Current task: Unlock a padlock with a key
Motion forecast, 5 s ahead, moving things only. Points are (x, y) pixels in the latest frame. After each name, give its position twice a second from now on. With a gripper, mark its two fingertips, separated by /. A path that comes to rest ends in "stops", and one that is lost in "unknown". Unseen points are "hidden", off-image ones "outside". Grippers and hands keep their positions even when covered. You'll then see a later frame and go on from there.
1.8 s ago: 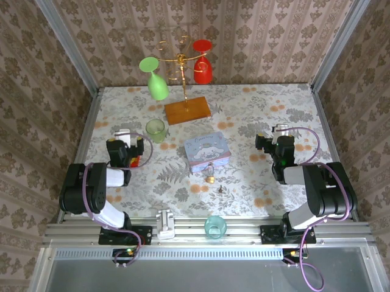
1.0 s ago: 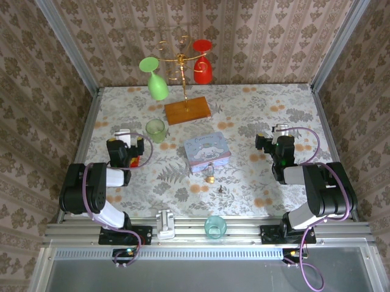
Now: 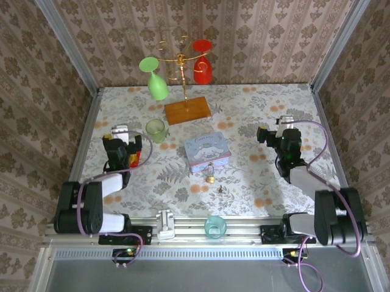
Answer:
robot's left gripper: (111, 134)/(134, 131) (131, 126)/(152, 122) (176, 147)/(195, 148) (179, 154)/(199, 155) (180, 154)/(201, 156) (181, 154)/(202, 157) (181, 155)/(202, 158) stops
robot's right gripper: (265, 126)/(288, 127) (242, 148)/(264, 148) (224, 183)/(237, 181) (222, 187)/(230, 186) (220, 188)/(226, 187) (217, 187)/(223, 187) (219, 189)/(225, 188) (222, 190)/(227, 190) (223, 192)/(229, 192) (225, 194)/(230, 194) (229, 195)/(230, 195)

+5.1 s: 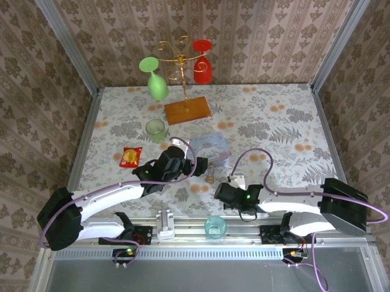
robot's left gripper: (185, 153)/(205, 157) (184, 147)/(201, 142) (196, 142)/(200, 127) (201, 146)/(199, 128) (201, 144)/(196, 127) (198, 141)/(195, 130) (197, 139)/(196, 135) (195, 138)/(195, 138) (198, 129)/(198, 129) (203, 130)/(203, 130) (203, 126)/(203, 126)
robot's right gripper: (232, 196)/(232, 196) (239, 175)/(239, 175) (220, 149)/(220, 149) (203, 131)/(203, 131) (195, 140)/(195, 140) (196, 144)/(197, 144) (198, 144)/(198, 144) (198, 144)/(199, 144) (210, 140)/(219, 138) (204, 144)/(208, 140) (200, 142)/(201, 139)

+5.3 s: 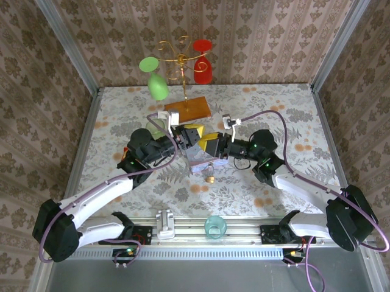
small metal key: (203, 130) (200, 131) (198, 131) (197, 131) (197, 131) (199, 133) (211, 147) (223, 161) (233, 173) stops
robot's left gripper: (203, 125)/(203, 125) (200, 124)/(200, 124) (198, 121)/(198, 121) (196, 121)/(196, 121) (197, 120)/(197, 120) (197, 121)/(197, 121) (181, 117)/(193, 120) (194, 155)/(209, 154) (202, 169)/(215, 168) (199, 166)/(210, 165) (205, 169)/(214, 168)
robot's right gripper: (199, 139)/(200, 137) (197, 137)/(197, 135) (197, 132)/(197, 131) (194, 134)/(194, 133) (194, 132)/(194, 132) (196, 133)/(196, 133) (207, 144)/(207, 144) (233, 164)/(233, 164) (236, 175)/(236, 175) stops

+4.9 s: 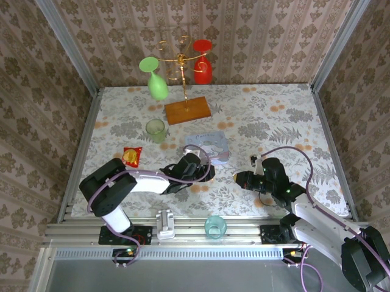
small metal key: (233, 175) (232, 174) (233, 176) (232, 176) (231, 175) (231, 176) (230, 176) (230, 176) (229, 177) (227, 178) (223, 178)
robot's left gripper: (204, 169)/(214, 168) (207, 168)/(214, 167) (210, 168)/(213, 167) (207, 168)/(212, 167) (206, 168)/(210, 167) (206, 169)/(209, 168) (204, 168)/(207, 167) (205, 169)/(208, 168) (208, 169)/(208, 169) (210, 167)/(210, 167) (212, 164)/(212, 164)
robot's right gripper: (235, 176)/(236, 176) (235, 175)/(235, 175) (235, 177)/(235, 177) (235, 177)/(235, 177) (234, 176)/(234, 176) (233, 177)/(234, 177) (232, 178)/(233, 178) (232, 178)/(232, 178) (232, 178)/(232, 178) (229, 180)/(229, 180) (221, 180)/(222, 180)

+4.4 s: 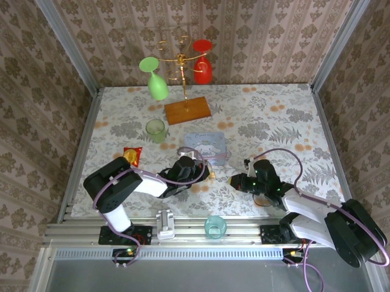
small metal key: (228, 178) (223, 178) (219, 178) stops
robot's right gripper: (230, 179)/(230, 179) (221, 180)/(222, 180) stops

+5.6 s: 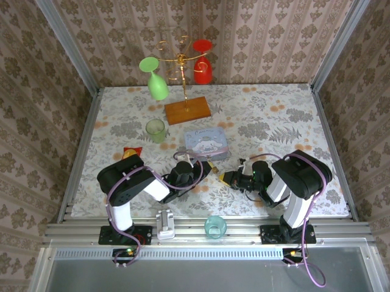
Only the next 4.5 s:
robot's right gripper: (221, 176)/(221, 176) (220, 174)/(220, 174) (221, 174)/(221, 174) (219, 174)/(219, 174) (217, 174)/(217, 174) (215, 171)/(215, 172) (217, 171)/(218, 171) (214, 169)/(214, 169) (215, 169)/(215, 169) (211, 168)/(212, 168)

